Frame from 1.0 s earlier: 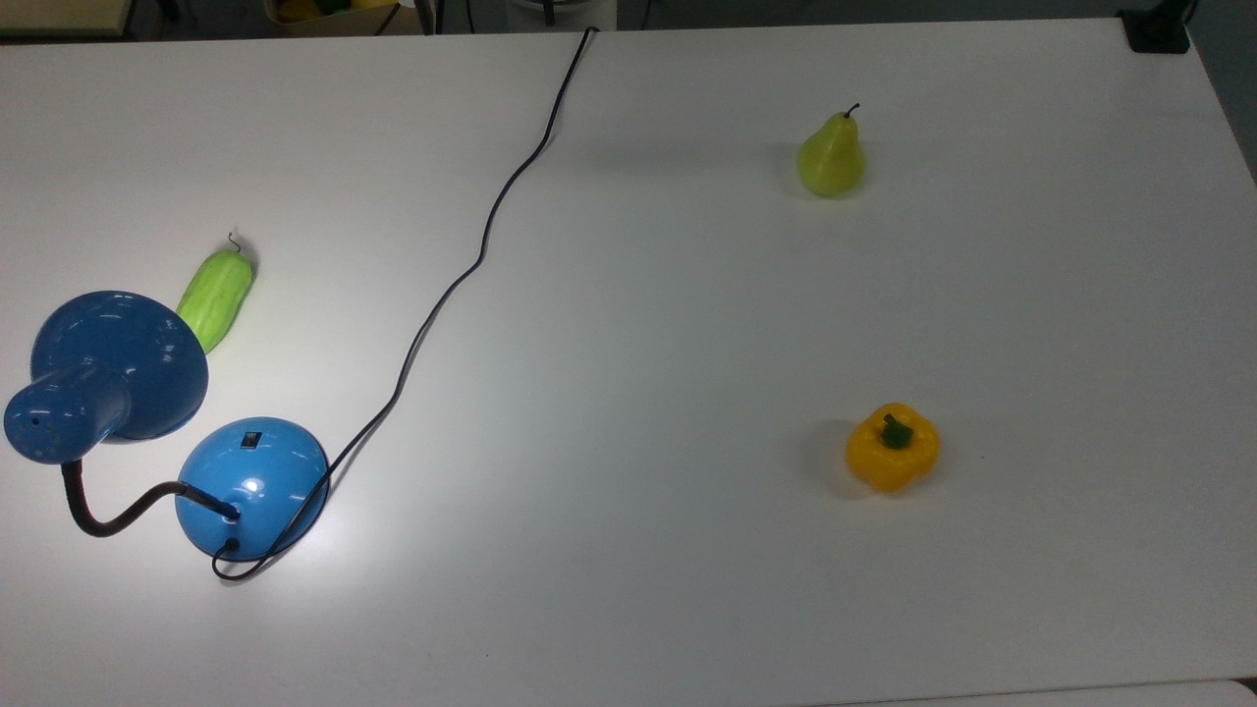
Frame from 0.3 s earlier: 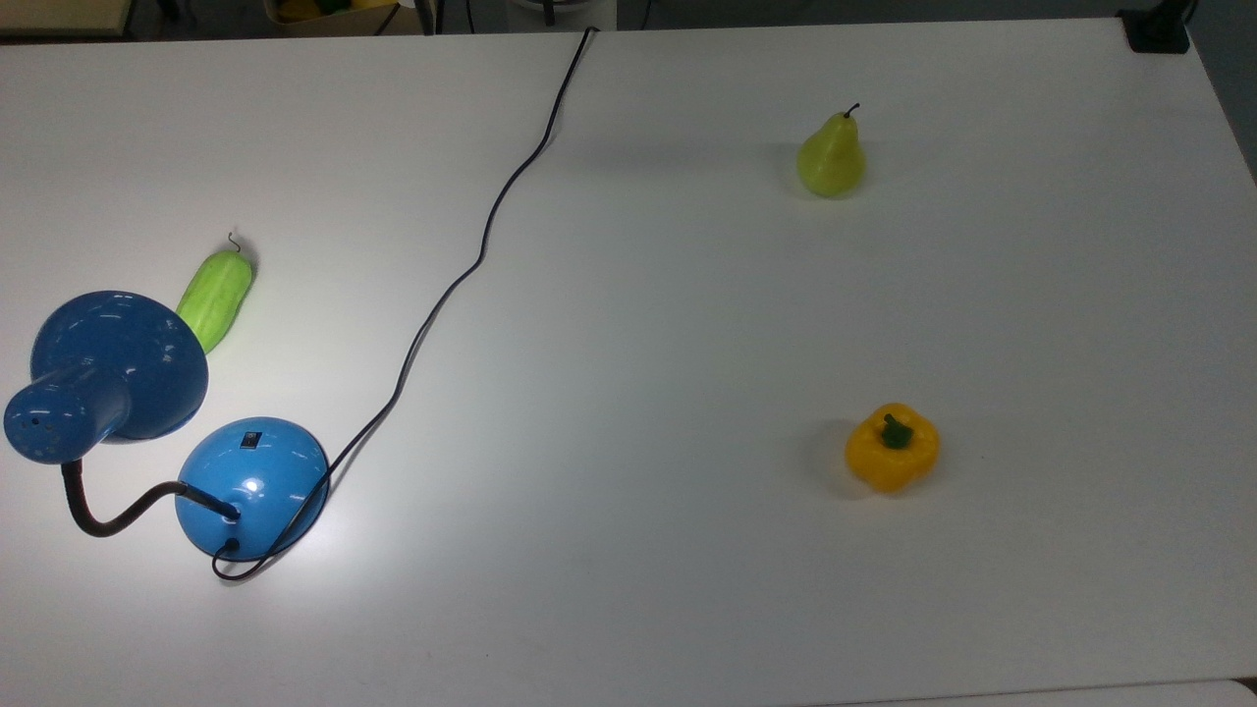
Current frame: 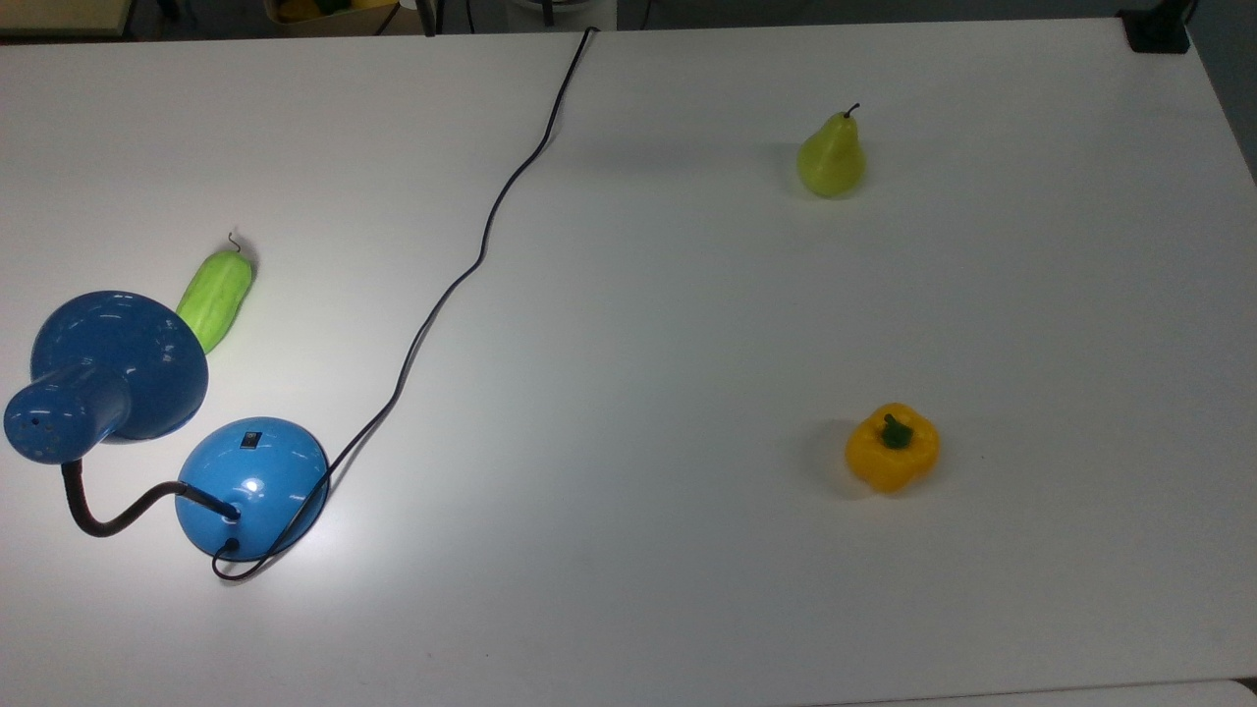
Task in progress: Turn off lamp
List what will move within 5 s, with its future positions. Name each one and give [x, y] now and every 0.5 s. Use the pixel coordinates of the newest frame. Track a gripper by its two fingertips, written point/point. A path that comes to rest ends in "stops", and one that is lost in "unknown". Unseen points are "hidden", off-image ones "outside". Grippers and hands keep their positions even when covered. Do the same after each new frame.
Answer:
black two-finger gripper: [430, 33]/[548, 24] [454, 42]/[529, 36] [481, 45]/[507, 43] [490, 51]/[504, 51] [466, 76]/[474, 76] [398, 128]/[406, 127] [319, 238]/[327, 238] [263, 323]/[273, 323] [237, 379]/[247, 379] [222, 410]/[230, 410] [222, 432]/[230, 432]

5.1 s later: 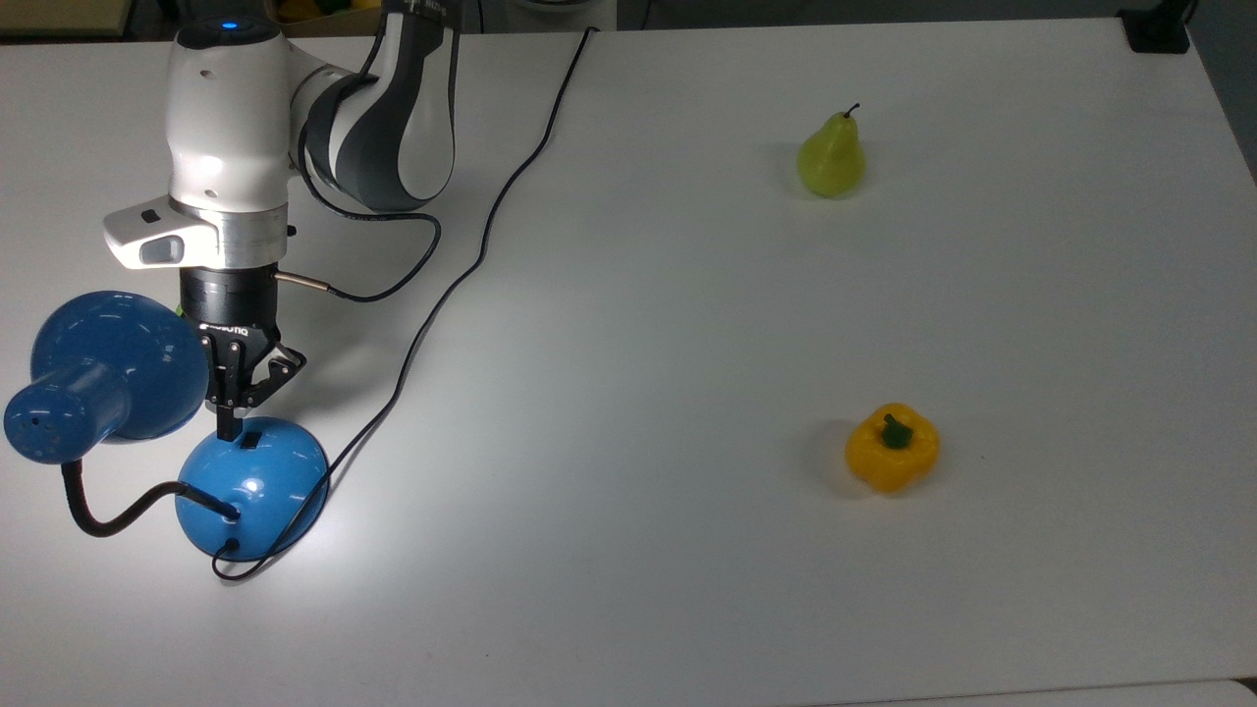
black two-finger gripper: [222, 438]/[230, 438] [220, 443]/[228, 443] [225, 446]/[233, 446] [241, 449]/[249, 449] [245, 446]/[253, 446] [261, 424]/[269, 424] [303, 359]/[318, 359] [291, 226]/[371, 226] outside outside outside

